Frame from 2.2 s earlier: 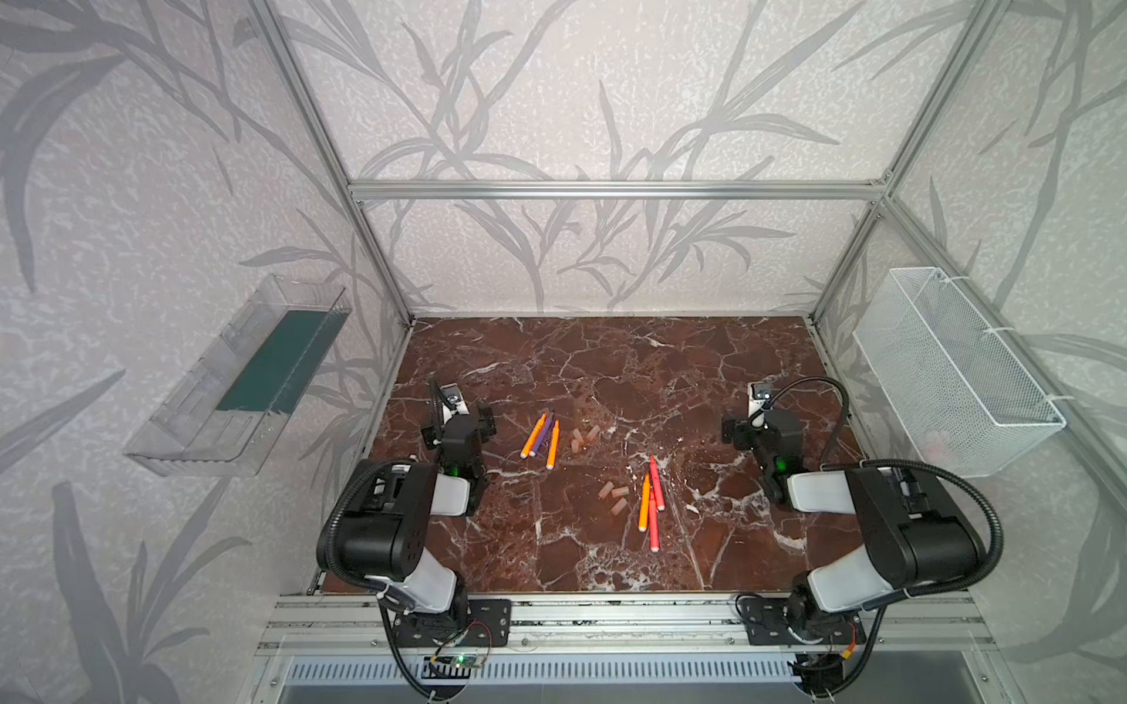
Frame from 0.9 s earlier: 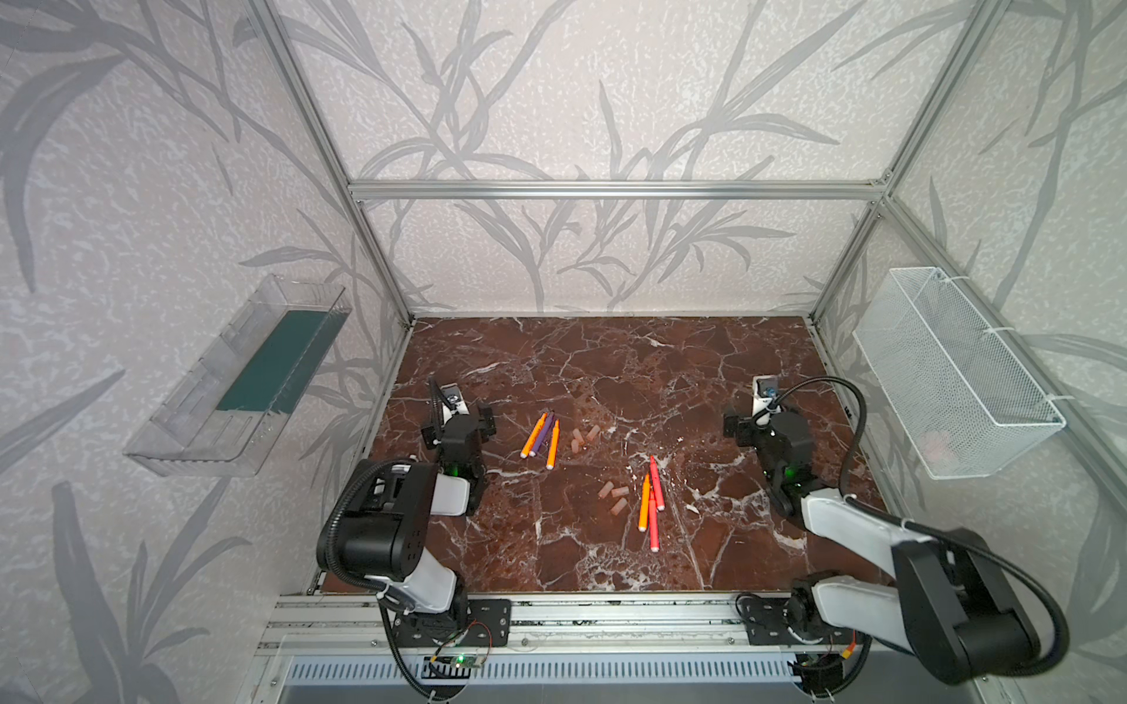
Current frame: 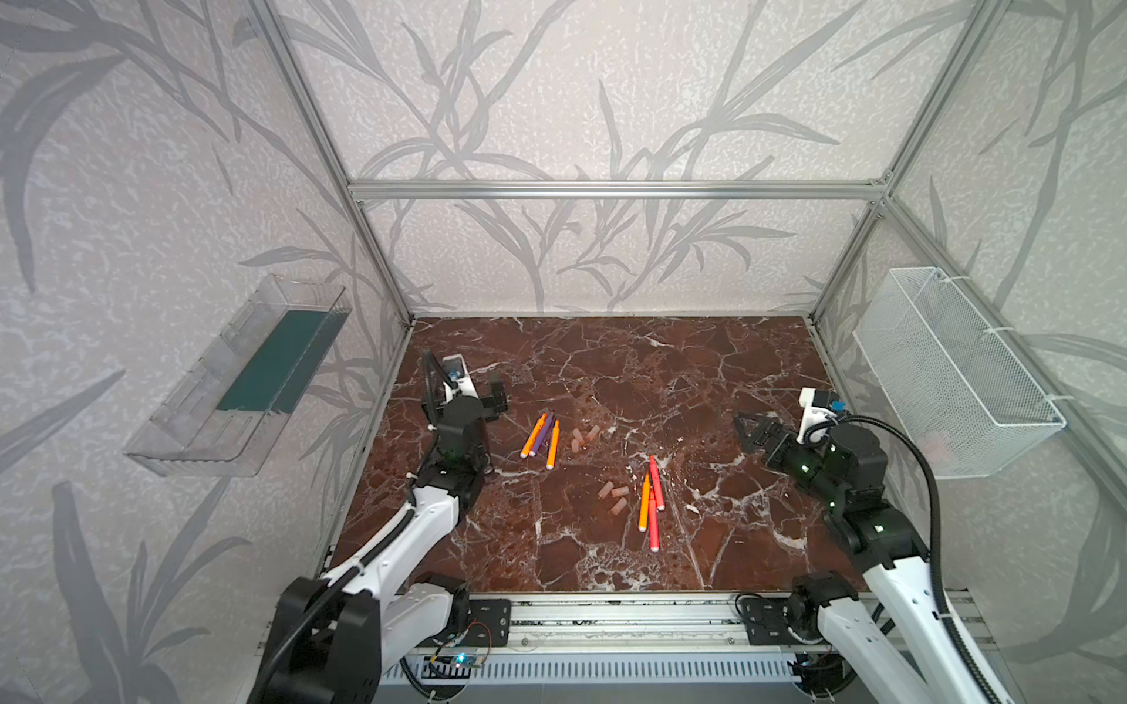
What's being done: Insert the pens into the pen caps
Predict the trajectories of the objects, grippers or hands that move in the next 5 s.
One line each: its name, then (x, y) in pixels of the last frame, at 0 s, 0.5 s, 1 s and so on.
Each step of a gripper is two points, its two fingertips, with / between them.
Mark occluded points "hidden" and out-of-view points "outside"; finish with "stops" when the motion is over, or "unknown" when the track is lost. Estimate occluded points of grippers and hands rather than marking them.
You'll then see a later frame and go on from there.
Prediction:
orange pen: (553, 444) (553, 444) (553, 444) (553, 444) hidden hidden hidden hidden hidden hidden (621, 441)
left gripper: (482, 385)/(504, 384) (494, 414)/(507, 436) (507, 444)/(518, 468) (562, 460)/(562, 485) (571, 459)/(565, 483) (562, 452)/(567, 469) (553, 448)/(568, 455) (552, 450)/(560, 451) (559, 446)/(567, 448) (587, 448)/(595, 452) (612, 450)/(621, 456)
right gripper: (740, 440)/(734, 417) (689, 467)/(684, 445) (690, 468)/(690, 444) (683, 463)/(683, 439) (680, 461)/(680, 438) (682, 460)/(682, 437) (685, 459)/(685, 436) (684, 459)/(681, 436) (669, 454)/(664, 431) (653, 448)/(647, 421) (638, 442)/(630, 413)

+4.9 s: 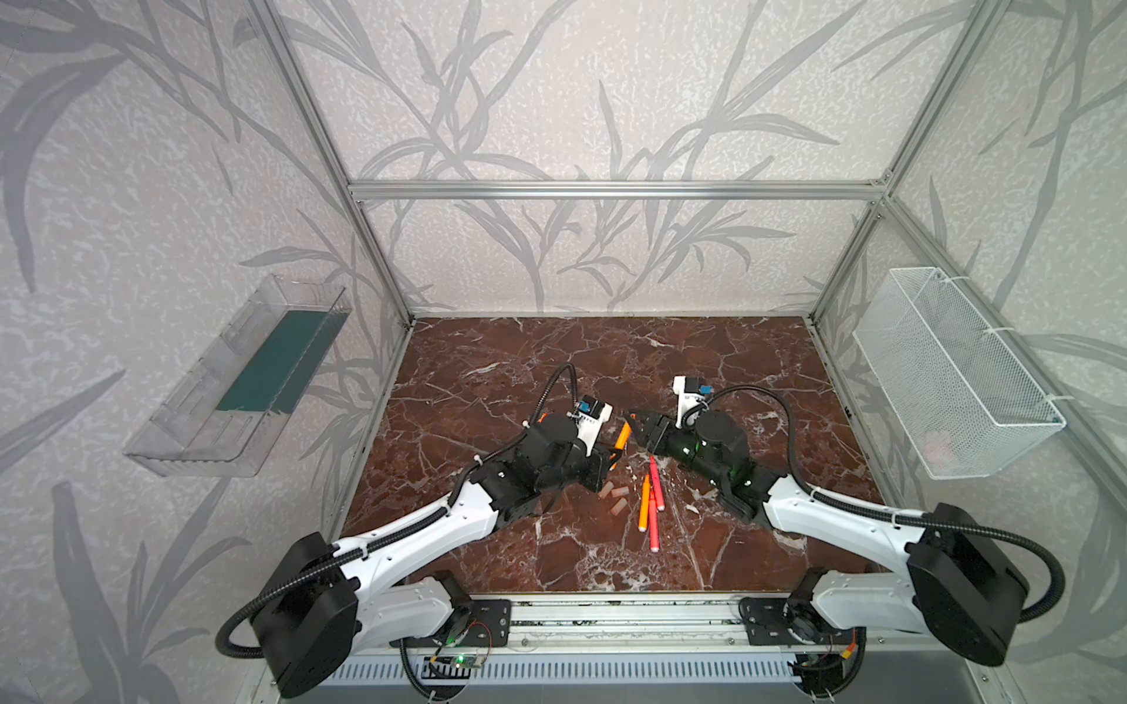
orange pen: (620, 442) (627, 435) (627, 432) (614, 432) (586, 422) (558, 413) (531, 412) (516, 421) stops
left gripper: (611, 451)/(620, 456) (616, 448)/(625, 453) (615, 446)/(624, 451) (606, 447)/(615, 451) (582, 439)/(592, 441) (556, 431)/(567, 431) (530, 427)/(542, 427) (516, 435)/(528, 433) stops
right gripper: (639, 442)/(632, 412) (630, 446)/(619, 419) (626, 448)/(617, 423) (623, 453)/(614, 427) (628, 453)/(618, 424) (632, 459)/(624, 428) (619, 472)/(617, 445) (579, 468)/(582, 446) (568, 460)/(576, 440) (566, 455)/(576, 439) (569, 450)/(576, 443)

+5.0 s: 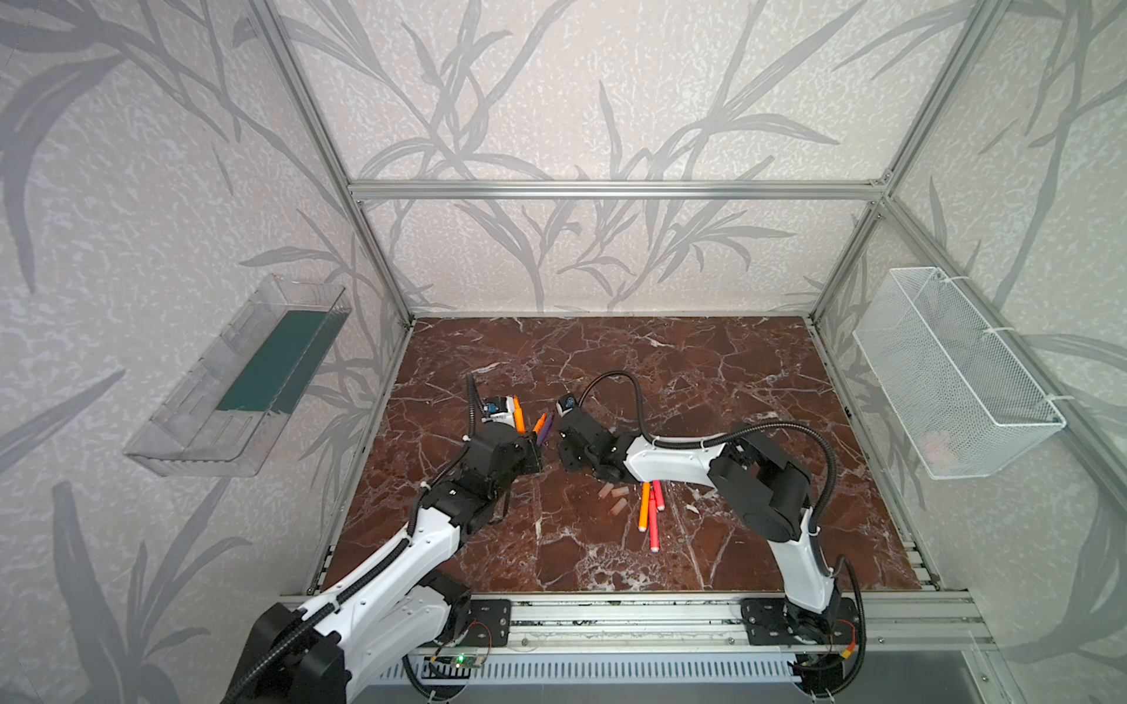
orange pen: (519, 419) (527, 419) (544, 421) (567, 428) (586, 430) (599, 437) (611, 446) (616, 448) stops
translucent pink pen cap: hidden hidden (633, 420) (669, 400) (672, 420) (660, 416) (643, 412) (635, 414) (631, 417) (628, 424) (626, 427)
left gripper: (518, 435)/(530, 433) (525, 434)/(538, 433) (542, 437)/(554, 438) (565, 446)/(578, 448) (582, 448)/(596, 452) (594, 454)/(608, 458) (605, 461)/(619, 467) (611, 463)/(623, 470) (609, 462)/(621, 469) stops
right gripper: (569, 451)/(576, 444) (588, 444)/(594, 437) (630, 425)/(636, 419) (665, 403)/(671, 397) (669, 423)/(674, 416) (659, 420)/(664, 413) (643, 416)/(646, 409) (635, 417)/(639, 410) (631, 420)/(635, 413) (626, 423)/(630, 416) (624, 428)/(627, 421)

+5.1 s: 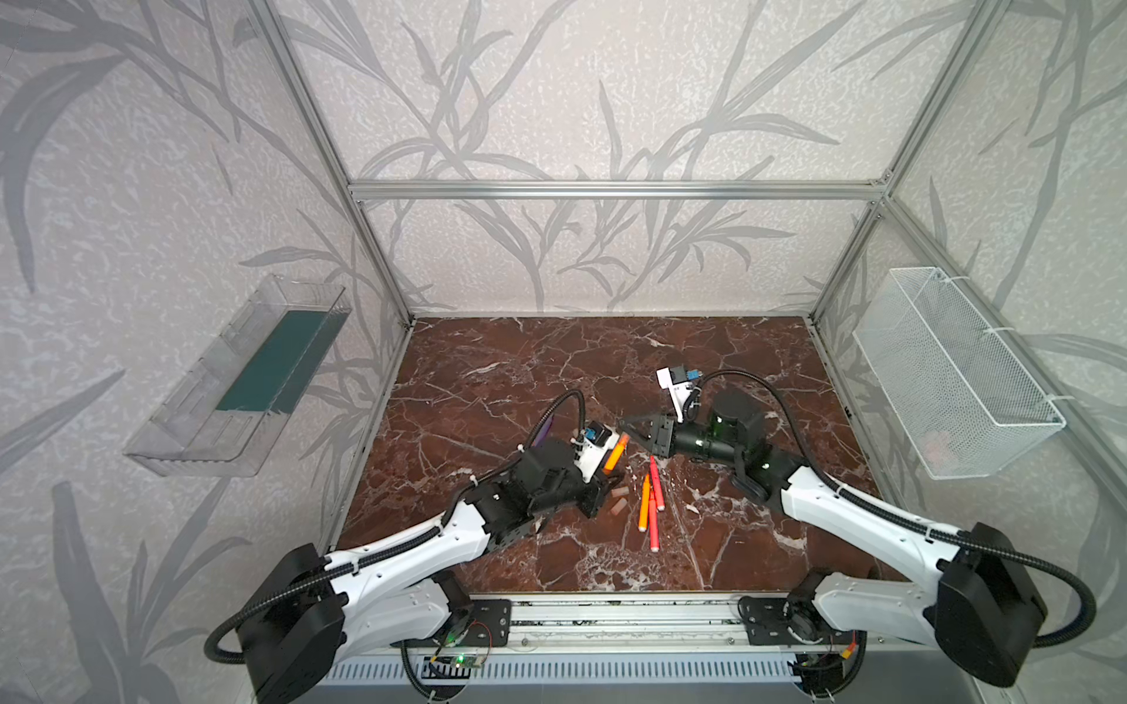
right gripper: (623, 429)/(627, 422) (621, 429)/(625, 422) (622, 426)/(627, 419) (621, 426)/(626, 418) (626, 432)/(631, 425) (634, 440)/(639, 433) (630, 440)/(635, 433) (626, 440)/(631, 433) (627, 444)/(632, 436) (630, 449)/(634, 439) (623, 473)/(638, 464)

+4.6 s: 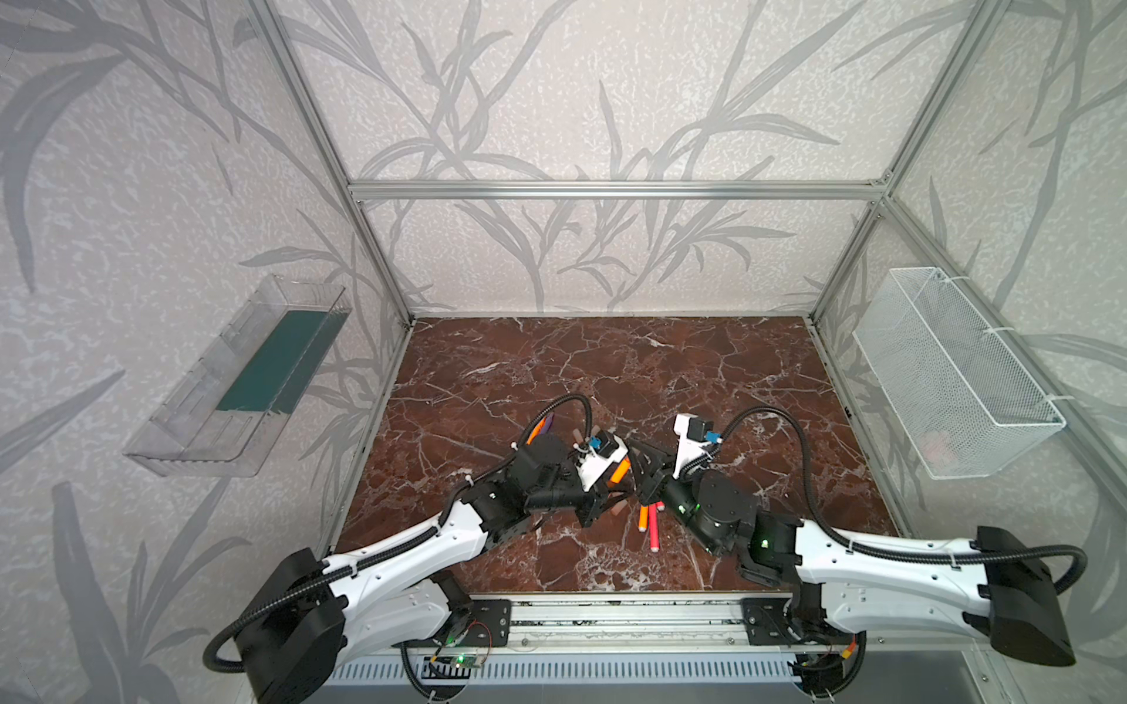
orange pen: (616, 475) (611, 448) (610, 440) (615, 448) (622, 456) (642, 451) (681, 448) (699, 464) stops
translucent pink pen cap: (630, 451) (619, 424) (615, 416) (621, 426) (627, 436) (647, 430) (674, 419) hidden hidden hidden (688, 440)
left gripper: (611, 486)/(622, 493) (609, 461)/(622, 465) (609, 454)/(623, 458) (613, 460)/(625, 466) (615, 467)/(624, 474) (615, 476)/(624, 480) (590, 468)/(600, 468) (548, 444)/(563, 448) (546, 440)/(563, 451) (551, 444)/(569, 454) (553, 449)/(572, 459)
right gripper: (630, 451)/(634, 440) (622, 478)/(639, 470) (616, 488)/(641, 478) (614, 473)/(637, 463) (615, 457)/(632, 452) (635, 446)/(650, 445) (672, 441)/(687, 440) (689, 454)/(704, 452) (690, 456)/(706, 454) (685, 458)/(711, 454) (704, 451)/(718, 438)

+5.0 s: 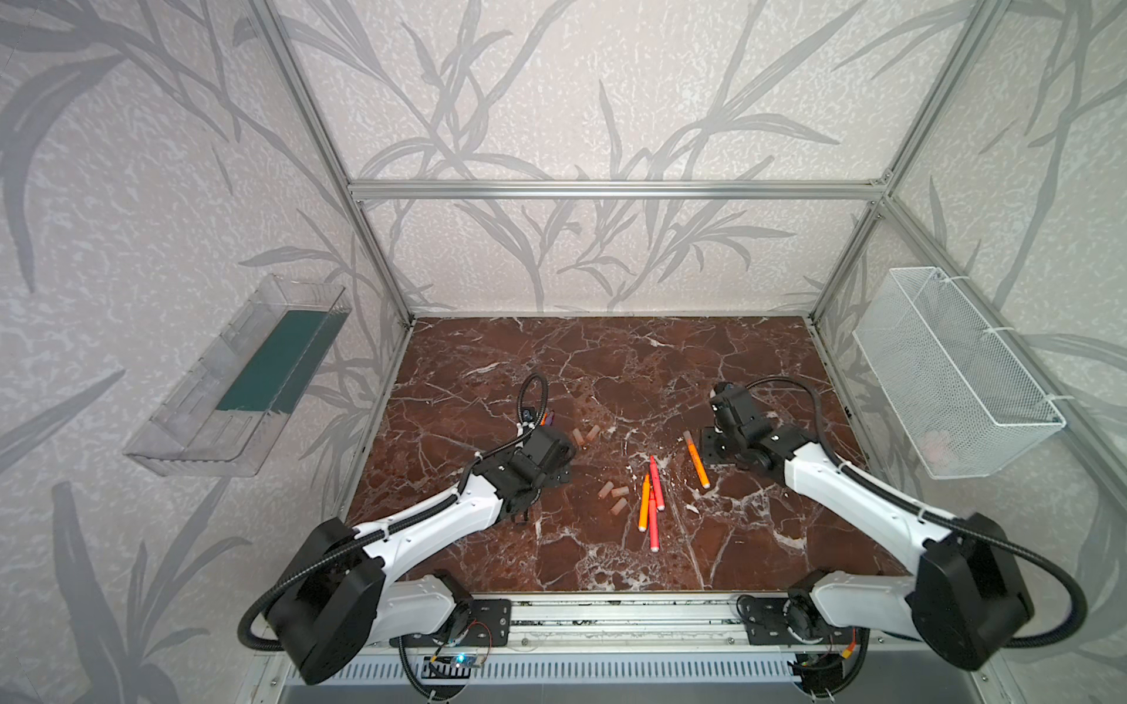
purple pen: (542, 435) hidden hidden hidden hidden hidden (586, 440) (593, 444) (599, 451) stops
left gripper: (553, 449)/(572, 459) (549, 446)/(569, 455) (545, 442)/(565, 451) (541, 439)/(556, 446) (539, 438)/(549, 442) (545, 438)/(554, 442) (566, 446)/(575, 450) (584, 454)/(593, 459) (590, 461)/(599, 466) stops
right gripper: (704, 451)/(718, 438) (707, 455)/(714, 437) (710, 459)/(710, 436) (710, 460)/(710, 437) (711, 461)/(710, 438) (701, 466)/(697, 442) (668, 469)/(660, 443) (630, 466)/(621, 442) (606, 461)/(598, 438) (601, 457)/(595, 435) (598, 454)/(595, 437)

